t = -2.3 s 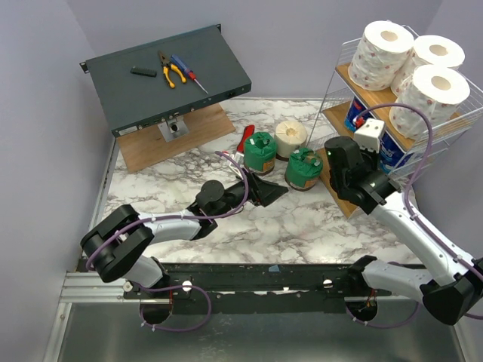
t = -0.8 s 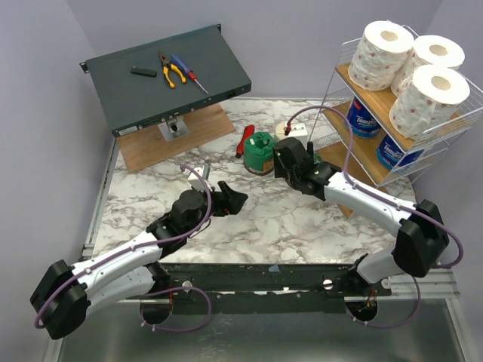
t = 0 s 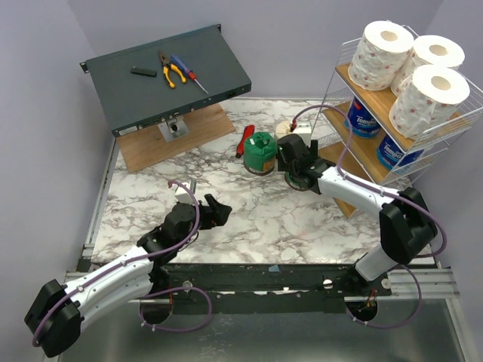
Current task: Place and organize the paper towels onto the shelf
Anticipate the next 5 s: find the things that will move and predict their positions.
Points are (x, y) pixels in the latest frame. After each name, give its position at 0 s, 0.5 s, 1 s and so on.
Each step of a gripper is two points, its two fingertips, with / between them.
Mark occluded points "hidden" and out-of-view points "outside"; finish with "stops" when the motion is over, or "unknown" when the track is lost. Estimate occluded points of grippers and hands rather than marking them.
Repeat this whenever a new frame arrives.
green wrapped paper roll: (303, 168) (303, 168) (309, 171) (322, 169) (334, 170) (339, 179) (345, 188) (348, 187) (351, 187) (356, 186) (362, 186)
robot's left gripper: (212, 209)/(230, 207) (213, 211)/(231, 209) (215, 212)/(233, 210) (220, 211)/(237, 209) (227, 208)/(244, 208) stops
robot's right gripper: (286, 160)/(306, 160) (291, 165)/(305, 164) (300, 167)/(308, 167) (314, 161)/(322, 160) (327, 168)/(334, 168) (335, 175)/(342, 175) (335, 176)/(350, 177) (306, 162)/(320, 162) (324, 183)/(324, 183) (340, 190)/(340, 190) (351, 196)/(351, 196)

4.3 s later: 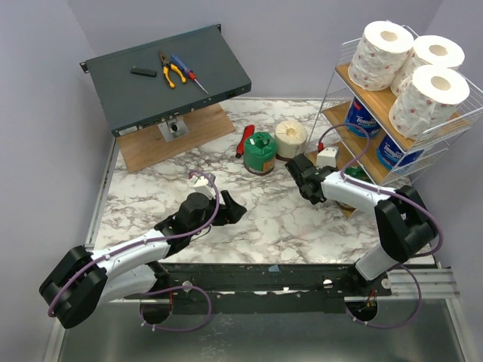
green wrapped paper roll: (352, 186) (359, 186) (366, 185) (371, 184) stops
green wrapped paper roll: (260, 153) (260, 153) (260, 153) (260, 153) (260, 153) (260, 153) (260, 153) (260, 153) (261, 154) (264, 156) (287, 163)
robot's left gripper: (229, 209)/(245, 208) (230, 209)/(246, 208) (230, 209)/(246, 208) (230, 206)/(246, 205) (225, 206)/(242, 204) (215, 207)/(233, 205) stops
robot's right gripper: (334, 187)/(334, 187) (347, 194)/(347, 194) (343, 192)/(343, 192) (297, 173)/(314, 174) (258, 152)/(276, 148) (244, 151)/(263, 146) (239, 149)/(257, 144) (243, 150)/(255, 146) (248, 149)/(255, 147) (254, 150)/(261, 148) (275, 159)/(283, 158)

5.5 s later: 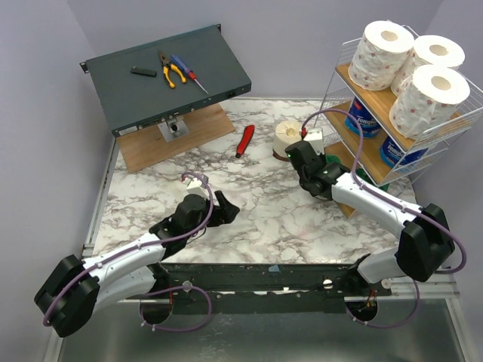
green wrapped paper roll: (325, 176) (335, 168) (337, 165) (338, 165) (339, 166) (339, 166) (338, 167) (344, 165) (348, 163) stops
robot's right gripper: (313, 170)/(320, 169) (322, 161)/(329, 162) (326, 158)/(333, 159) (330, 158)/(337, 159) (327, 162)/(341, 164) (317, 156)/(334, 158) (305, 169)/(305, 169) (328, 177)/(328, 177) (339, 179)/(339, 179) (342, 176)/(342, 176) (328, 175)/(328, 175)

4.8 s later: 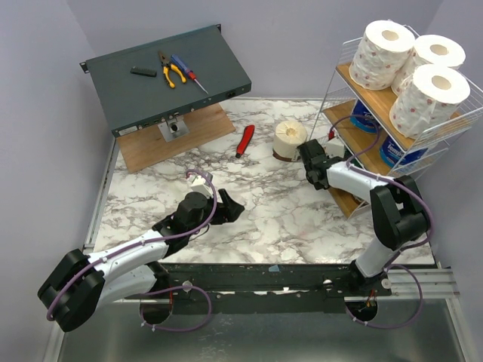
robot's right gripper: (339, 176)/(339, 176) (309, 167)/(309, 167) (324, 162)/(324, 162) (334, 161)/(334, 161) (345, 168)/(345, 168) (328, 162)/(331, 163) (289, 149)/(307, 149) (268, 138)/(287, 137) (271, 135)/(291, 134) (271, 135)/(291, 134) (274, 135)/(287, 134)

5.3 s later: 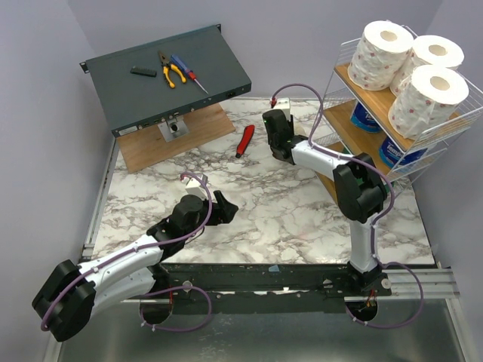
cream wrapped paper roll: (290, 140) (300, 148) (311, 155) (321, 163) (324, 160) (326, 157) (328, 155) stops
robot's right gripper: (276, 135)/(286, 135) (272, 138)/(282, 137) (294, 164)/(304, 162) (310, 158)/(319, 158) (315, 146)/(324, 147) (318, 143)/(326, 145) (316, 144)/(329, 146) (309, 143)/(327, 145) (298, 151)/(311, 151) (304, 165)/(310, 165) (318, 165)/(323, 166)

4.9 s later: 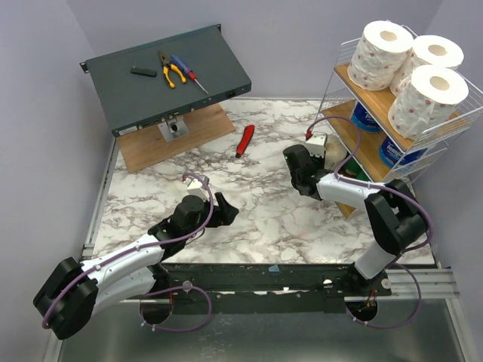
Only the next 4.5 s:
robot's left gripper: (220, 210)/(237, 209) (220, 210)/(237, 209) (220, 210)/(237, 209) (220, 210)/(237, 209) (220, 208)/(237, 208) (220, 208)/(237, 207) (217, 207)/(234, 206) (200, 204)/(223, 201) (189, 203)/(213, 197) (187, 206)/(210, 198)
robot's right gripper: (317, 164)/(322, 165) (320, 161)/(325, 162) (325, 162)/(330, 163) (314, 158)/(321, 159) (312, 153)/(319, 154) (312, 150)/(322, 151) (277, 153)/(299, 152) (267, 182)/(291, 178) (274, 201)/(297, 200) (283, 191)/(303, 195)

